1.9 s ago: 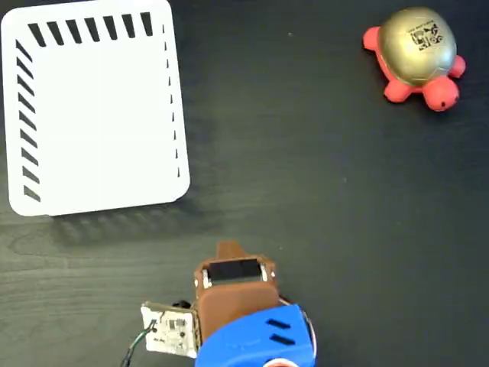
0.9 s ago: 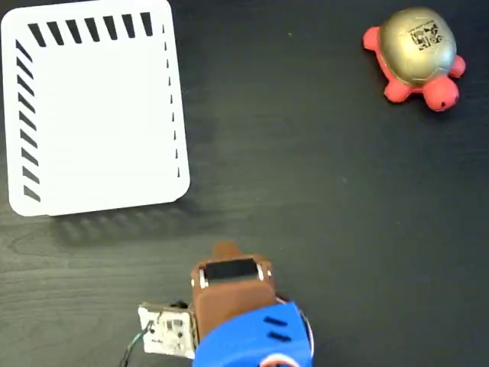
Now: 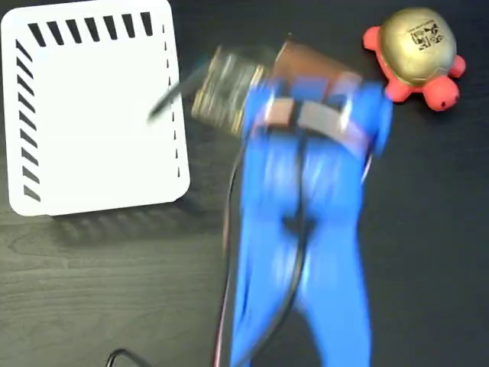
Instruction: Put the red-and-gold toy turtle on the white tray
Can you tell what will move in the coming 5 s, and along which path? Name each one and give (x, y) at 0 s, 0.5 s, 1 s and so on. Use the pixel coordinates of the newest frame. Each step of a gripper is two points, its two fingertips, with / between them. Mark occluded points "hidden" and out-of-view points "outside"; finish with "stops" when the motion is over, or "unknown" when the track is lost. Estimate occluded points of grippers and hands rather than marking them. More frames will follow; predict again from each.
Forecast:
red-and-gold toy turtle: (416, 57) (416, 57) (416, 57) (416, 57) (416, 57) (416, 57) (416, 57) (416, 57) (418, 58) (401, 65) (383, 69)
robot gripper: (315, 75)/(309, 90) (378, 46)/(369, 67) (404, 37)/(389, 69) (420, 35)/(400, 77) (414, 30)/(392, 80) (411, 30)/(388, 82) (412, 30)/(388, 83) (414, 28)/(390, 83) (418, 30)/(394, 80) (403, 36)/(381, 88) (383, 39)/(364, 92)

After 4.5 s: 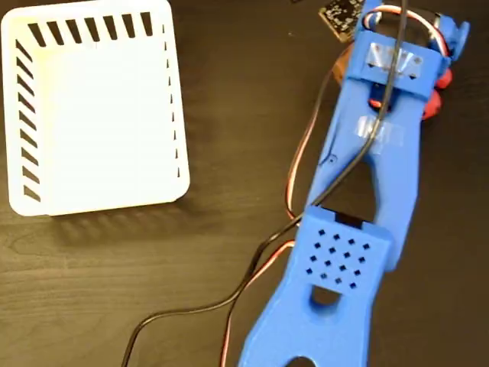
red-and-gold toy turtle: (400, 66) (381, 69) (374, 71) (374, 71) (379, 69) (380, 69) (380, 69) (379, 68) (376, 69) hidden hidden
robot gripper: (402, 36)/(380, 89) (382, 39)/(363, 92) (377, 38)/(359, 93) (379, 37)/(361, 92) (376, 37)/(359, 92) (376, 37)/(359, 92) (380, 38)/(361, 92) (384, 38)/(365, 91) (385, 38)/(365, 91) (355, 24)/(342, 78) (184, 20)/(187, 74)

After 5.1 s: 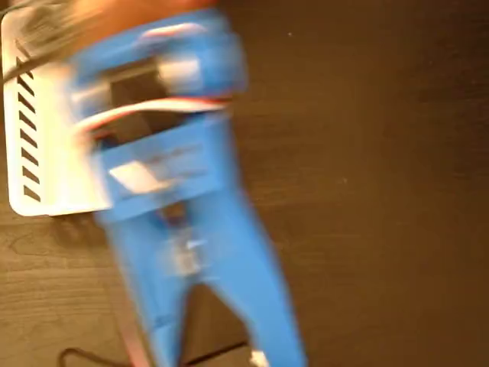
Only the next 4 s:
red-and-gold toy turtle: hidden (88, 108) (107, 115) (108, 113) (110, 111) stops
robot gripper: (145, 21)/(151, 75) (84, 78)/(91, 136) (102, 85)/(107, 144) (108, 54)/(117, 111) (114, 24)/(126, 79) (137, 35)/(150, 85) (192, 127)/(202, 169) (220, 205)/(225, 226) (224, 240)/(226, 250)

